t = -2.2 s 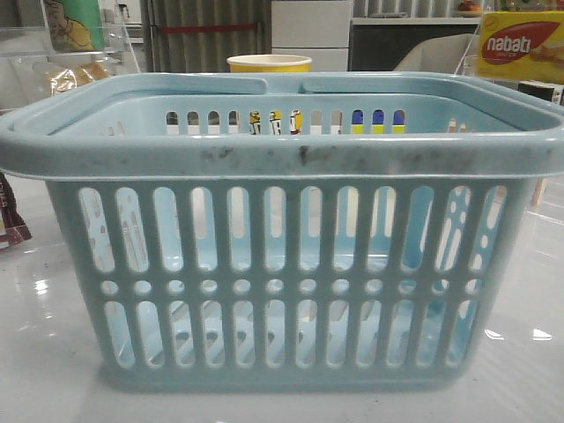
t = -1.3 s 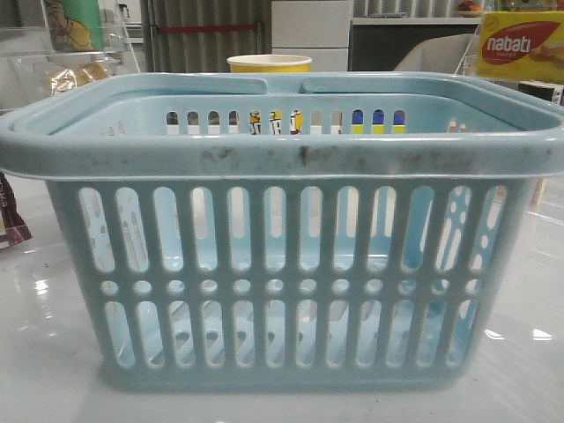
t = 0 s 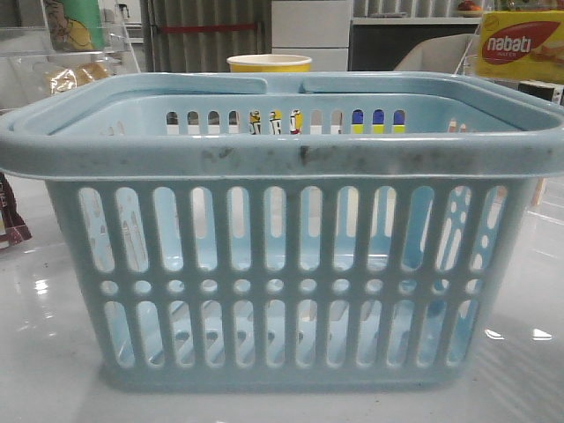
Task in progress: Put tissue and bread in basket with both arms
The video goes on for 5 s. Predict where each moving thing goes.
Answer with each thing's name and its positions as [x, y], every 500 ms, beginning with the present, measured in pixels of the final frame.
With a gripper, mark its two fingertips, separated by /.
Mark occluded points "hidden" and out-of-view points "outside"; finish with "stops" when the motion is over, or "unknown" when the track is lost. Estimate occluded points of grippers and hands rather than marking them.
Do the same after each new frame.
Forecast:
black tissue pack: hidden hidden hidden hidden hidden hidden hidden hidden hidden [308, 57] [387, 230]

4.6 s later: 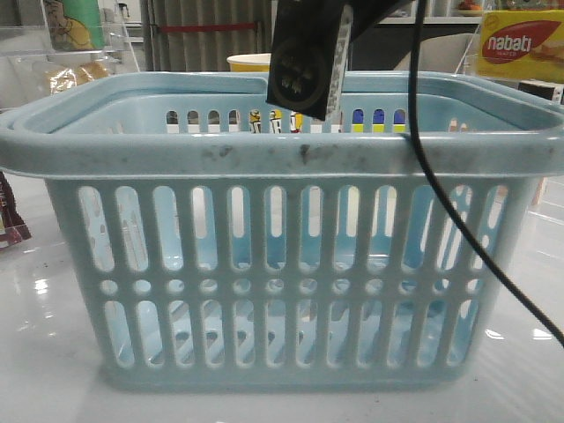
black tissue pack: [308, 57] [410, 281] [402, 312] [400, 317] stops
bread in clear wrapper: [76, 80] [76, 80] [76, 80] [76, 80] [76, 80] [77, 79] [80, 75] hidden hidden [235, 151] [231, 249]
left gripper: outside outside outside outside [69, 57]/[9, 38] [86, 86]/[35, 100] [75, 90]/[49, 97] outside outside [262, 108]/[213, 104] outside

